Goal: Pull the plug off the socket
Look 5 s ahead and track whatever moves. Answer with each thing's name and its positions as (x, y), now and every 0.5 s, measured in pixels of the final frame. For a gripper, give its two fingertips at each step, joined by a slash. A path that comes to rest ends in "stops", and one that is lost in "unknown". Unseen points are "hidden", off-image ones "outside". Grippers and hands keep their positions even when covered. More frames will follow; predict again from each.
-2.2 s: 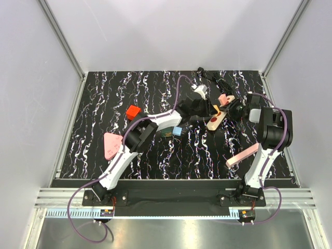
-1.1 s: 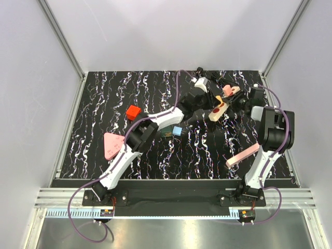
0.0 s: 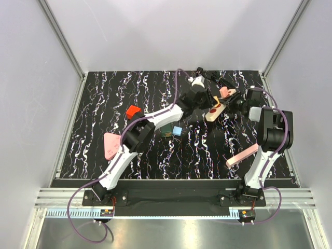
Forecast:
cream power strip with red sockets: (221, 105) (221, 102) (216, 105) (219, 109) (223, 113) (223, 113) (222, 113) (219, 114) (216, 113) (212, 116) (211, 116)
yellow plug: (215, 101) (214, 98) (203, 98) (186, 98) (169, 99) hidden (169, 105) (169, 105) (169, 105) hidden hidden
pink plug: (224, 92) (224, 88) (217, 91) (221, 95) (225, 99) (225, 99) (223, 99) (219, 100) (214, 100) (209, 103) (207, 103)
robot's left gripper: (212, 101)/(215, 100) (212, 99)/(215, 98) (198, 86)/(201, 84) (186, 74)/(190, 74) (163, 101)/(168, 102) (165, 114)/(169, 115) (161, 113)/(172, 114) (172, 103)/(183, 104) (195, 96)/(203, 95) (205, 97)/(213, 95) (201, 101)/(210, 99)
robot's right gripper: (219, 102)/(221, 106) (220, 100)/(222, 103) (218, 106)/(220, 109) (222, 109)/(225, 113) (221, 110)/(223, 113) (220, 110)/(223, 113) (220, 110)/(222, 113) (216, 111)/(219, 114) (212, 111)/(215, 113) (207, 114)/(211, 116) (206, 114)/(210, 116)

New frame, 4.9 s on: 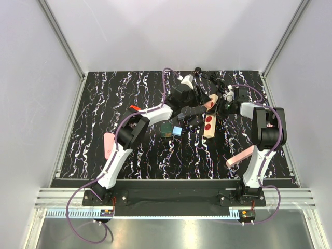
cream power strip with red sockets: (211, 116) (211, 116) (211, 116) (210, 116) (206, 116) (205, 116) (204, 116) (206, 115) (211, 113) (218, 113) (218, 113)
pink plug: (208, 103) (207, 103) (207, 103) (206, 103) (201, 103) (200, 103) (199, 103) (200, 100) (203, 95) hidden hidden
robot's left gripper: (201, 101)/(210, 99) (202, 103)/(209, 101) (203, 105)/(209, 103) (206, 104)/(209, 103) (200, 104)/(204, 103) (198, 103)/(201, 102) (198, 103)/(201, 102) (197, 103)/(201, 103) (201, 96)/(205, 96) (181, 94)/(185, 95) (156, 113)/(161, 114)
robot's right gripper: (207, 114)/(210, 116) (206, 114)/(209, 116) (206, 114)/(209, 116) (206, 113)/(209, 115) (202, 114)/(205, 116) (201, 113)/(204, 115) (201, 114)/(203, 116) (200, 114)/(203, 116) (206, 110)/(210, 112) (215, 111)/(218, 114) (215, 111)/(218, 113)

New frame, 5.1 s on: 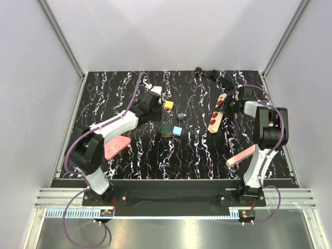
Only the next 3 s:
cream power strip with red sockets: (218, 113) (222, 114) (227, 114) (229, 113) stops
robot's left gripper: (156, 116)/(161, 116) (159, 124)/(163, 125) (152, 116)/(165, 118) (149, 119)/(162, 121) (152, 127)/(165, 129) (149, 136)/(162, 137) (144, 149)/(152, 152)
robot's right gripper: (214, 111)/(218, 114) (216, 111)/(219, 114) (226, 110)/(229, 114) (228, 109)/(232, 113) (229, 104)/(239, 113) (229, 98)/(244, 106) (199, 140)/(212, 144)

